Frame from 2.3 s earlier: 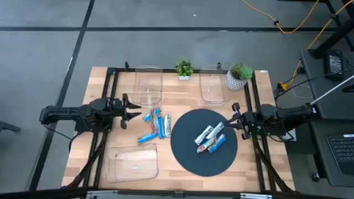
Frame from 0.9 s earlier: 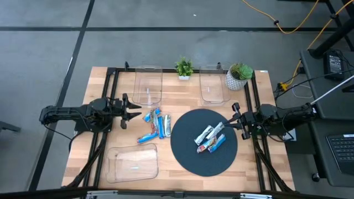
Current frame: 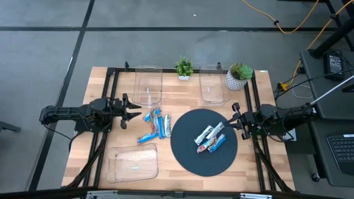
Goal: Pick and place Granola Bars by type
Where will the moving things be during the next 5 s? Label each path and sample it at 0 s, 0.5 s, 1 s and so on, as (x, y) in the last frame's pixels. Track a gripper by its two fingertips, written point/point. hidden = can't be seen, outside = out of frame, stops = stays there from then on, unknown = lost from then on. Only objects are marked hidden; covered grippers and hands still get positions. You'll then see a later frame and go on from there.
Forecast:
robot's left gripper: (142, 108)/(142, 113) (142, 108)/(142, 113) (142, 108)/(142, 113) (142, 106)/(142, 111) (142, 105)/(142, 110) (141, 105)/(142, 110) (141, 101)/(141, 106) (141, 102)/(141, 106) (141, 105)/(141, 109) (141, 106)/(141, 110) (142, 110)/(141, 114)
robot's right gripper: (225, 125)/(224, 124) (225, 125)/(224, 124) (225, 125)/(224, 124) (225, 125)/(224, 124) (225, 125)/(224, 124) (225, 125)/(224, 124) (225, 124)/(225, 123) (231, 112)/(231, 110) (225, 116)/(223, 108) (208, 135)/(203, 123) (205, 141)/(201, 132)

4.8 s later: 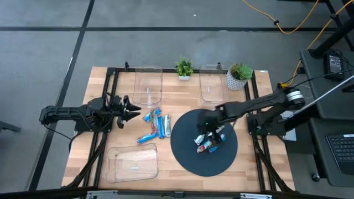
white granola bar: (204, 135) (204, 135) (204, 129) (205, 111) (206, 94) (213, 85) (217, 84) (213, 89) (212, 92) stops
robot's right gripper: (205, 140)/(201, 129) (203, 140)/(200, 132) (198, 136)/(198, 134) (187, 121)/(187, 120) (202, 99)/(202, 98) (215, 80)/(215, 79) (213, 87)/(214, 87) (210, 89)/(212, 85) (209, 104)/(209, 98) (218, 125)/(215, 118) (216, 136)/(213, 128)

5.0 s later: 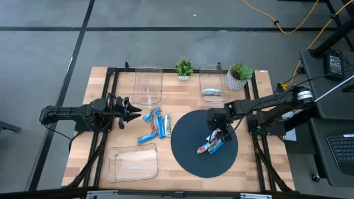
white granola bar: (216, 132) (216, 132) (215, 133) (211, 132) (204, 128) (197, 112) (207, 86) (216, 65) (214, 74) (214, 80) (213, 83)
robot's right gripper: (216, 136)/(213, 128) (218, 134)/(215, 123) (218, 136)/(215, 126) (218, 133)/(218, 133) (206, 129)/(206, 128) (197, 115)/(197, 114) (210, 88)/(210, 87) (219, 66)/(219, 66) (214, 76)/(214, 76) (215, 83)/(215, 83) (215, 82)/(216, 80)

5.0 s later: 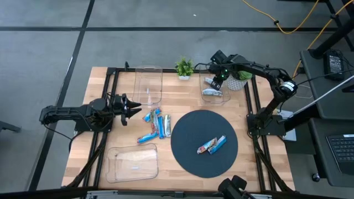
red and brown granola bar: (207, 146) (207, 146) (207, 146) (207, 146) (207, 146) (207, 146) hidden hidden hidden (185, 95) (178, 88)
robot's left gripper: (142, 105)/(142, 109) (142, 106)/(142, 110) (142, 106)/(142, 110) (142, 106)/(142, 110) (142, 111)/(141, 116) (142, 111)/(141, 116) (142, 111)/(141, 116) (142, 111)/(141, 116) (139, 105)/(137, 110) (142, 96)/(141, 104) (159, 89)/(159, 101)
robot's right gripper: (215, 82)/(216, 80) (210, 81)/(211, 77) (211, 112)/(209, 107) (209, 137)/(206, 133) (206, 150)/(201, 141) (206, 153)/(202, 141) (204, 151)/(202, 144) (205, 138)/(205, 137) (192, 109)/(193, 108) (181, 97)/(181, 95) (175, 88)/(175, 87)

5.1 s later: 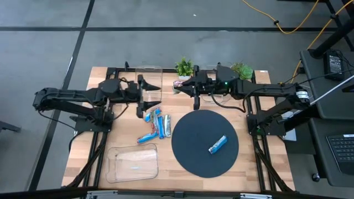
red and brown granola bar: (178, 87) (175, 89) (176, 89) (168, 87) (153, 77) (151, 69) (152, 66) (154, 77) (153, 85) (153, 88) (153, 88)
robot's left gripper: (161, 89)/(162, 101) (178, 88)/(178, 99) (181, 93)/(181, 94) (174, 87)/(174, 88) (157, 79)/(157, 80) (149, 67)/(149, 68) (152, 73)/(153, 73) (150, 84)/(150, 84) (148, 85)/(150, 86) (145, 82)/(148, 85) (137, 75)/(139, 77)
robot's right gripper: (175, 88)/(175, 87) (173, 89)/(173, 89) (173, 90)/(173, 89) (179, 95)/(178, 87) (189, 91)/(190, 79) (191, 91)/(192, 80) (194, 93)/(194, 83) (199, 99)/(198, 88) (202, 102)/(201, 92) (207, 107)/(206, 98) (225, 134)/(219, 126)

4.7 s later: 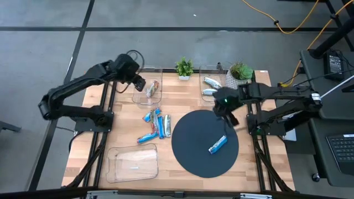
blue granola bar: (218, 144) (218, 144) (218, 144) (218, 144) (218, 144) (216, 139) (197, 120) (188, 108) (178, 96) stops
robot's left gripper: (141, 78)/(144, 80) (136, 75)/(138, 77) (136, 76)/(139, 78) (136, 76)/(139, 78) (137, 74)/(139, 76) (137, 74)/(139, 77) (145, 80)/(147, 82) (162, 87)/(161, 93) (178, 87)/(176, 100) (187, 88)/(185, 100) (185, 94)/(185, 96)
robot's right gripper: (217, 120)/(213, 112) (223, 138)/(218, 130) (223, 147)/(218, 134) (224, 146)/(219, 133) (223, 143)/(220, 136) (225, 138)/(224, 137) (197, 117)/(197, 116) (177, 98)/(177, 98) stops

